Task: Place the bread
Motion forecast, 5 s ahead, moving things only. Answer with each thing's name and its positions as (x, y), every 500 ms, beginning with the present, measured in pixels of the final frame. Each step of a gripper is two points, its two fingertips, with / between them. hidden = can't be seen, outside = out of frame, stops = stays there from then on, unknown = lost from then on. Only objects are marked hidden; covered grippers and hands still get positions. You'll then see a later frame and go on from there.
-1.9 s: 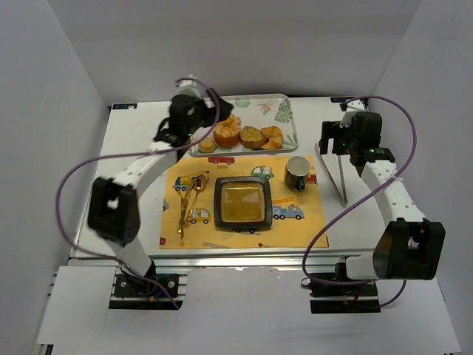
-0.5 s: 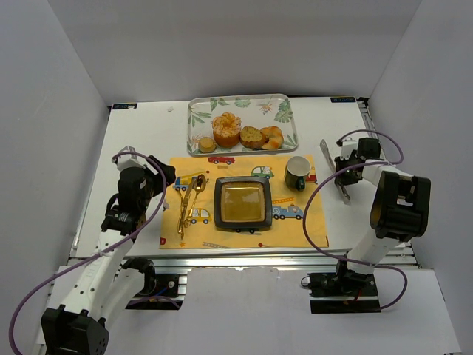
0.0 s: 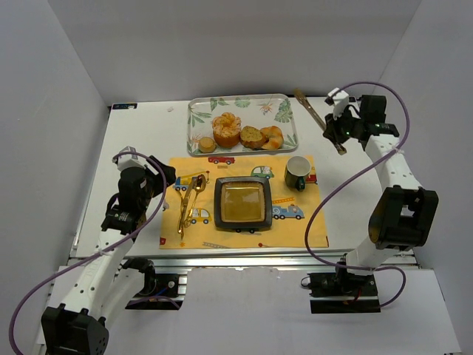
metal tongs: (320, 122) (273, 121) (255, 130) (244, 139) (242, 132) (242, 130) (245, 134) (245, 136) (245, 136) (242, 127) (254, 176)
large orange bread: (227, 130) (227, 130) (227, 130) (227, 130) (227, 130) (227, 130) (226, 130) (226, 130) (224, 130) (217, 117) (226, 169)
robot's right gripper: (323, 134)/(327, 132) (279, 134)/(282, 131) (267, 138)/(270, 134) (258, 145)/(260, 138) (259, 138)/(263, 130) (258, 139)/(262, 130) (259, 144)/(262, 135) (260, 144)/(262, 137) (259, 140)/(260, 139) (263, 139)/(265, 135) (283, 199)/(283, 195)

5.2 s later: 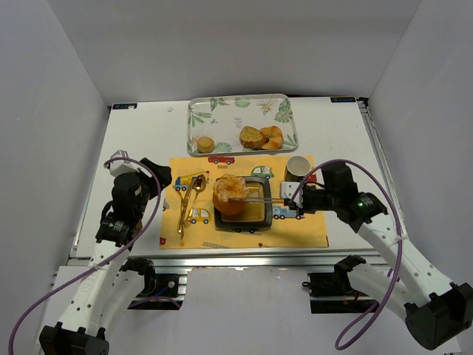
metal tongs: (260, 200) (263, 203) (252, 172) (237, 141) (230, 142) (226, 144) (226, 143) (230, 143) (254, 138) (265, 161) (277, 184)
large orange bread: (230, 195) (232, 203) stops
small round bread: (205, 144) (205, 144) (205, 144) (205, 144) (205, 144) (205, 144) (205, 143) (207, 141) (227, 131) (240, 157) (252, 182)
robot's right gripper: (284, 202)/(284, 198) (285, 209)/(285, 198) (279, 193)/(280, 188) (251, 145)/(253, 141) (241, 150)/(244, 142) (241, 152)/(244, 144) (239, 149)/(240, 145) (245, 147)/(247, 143) (286, 173)/(287, 168) (298, 199)/(299, 195) (299, 199)/(301, 190)

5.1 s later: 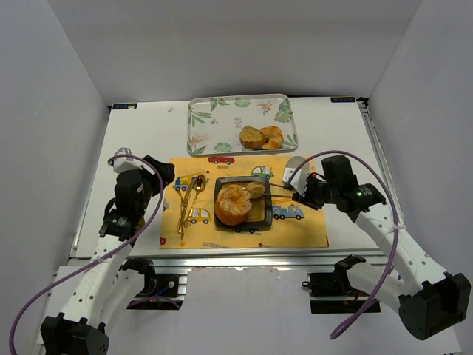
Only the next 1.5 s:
metal tongs: (280, 190) (310, 173) (338, 161) (336, 172)
robot's left gripper: (157, 174)/(172, 164) (165, 171)/(171, 166) (191, 177)/(196, 174) (197, 183)/(211, 180)
robot's right gripper: (299, 199)/(301, 190) (307, 178)/(307, 177) (339, 175)/(341, 174) (333, 190)/(351, 189)

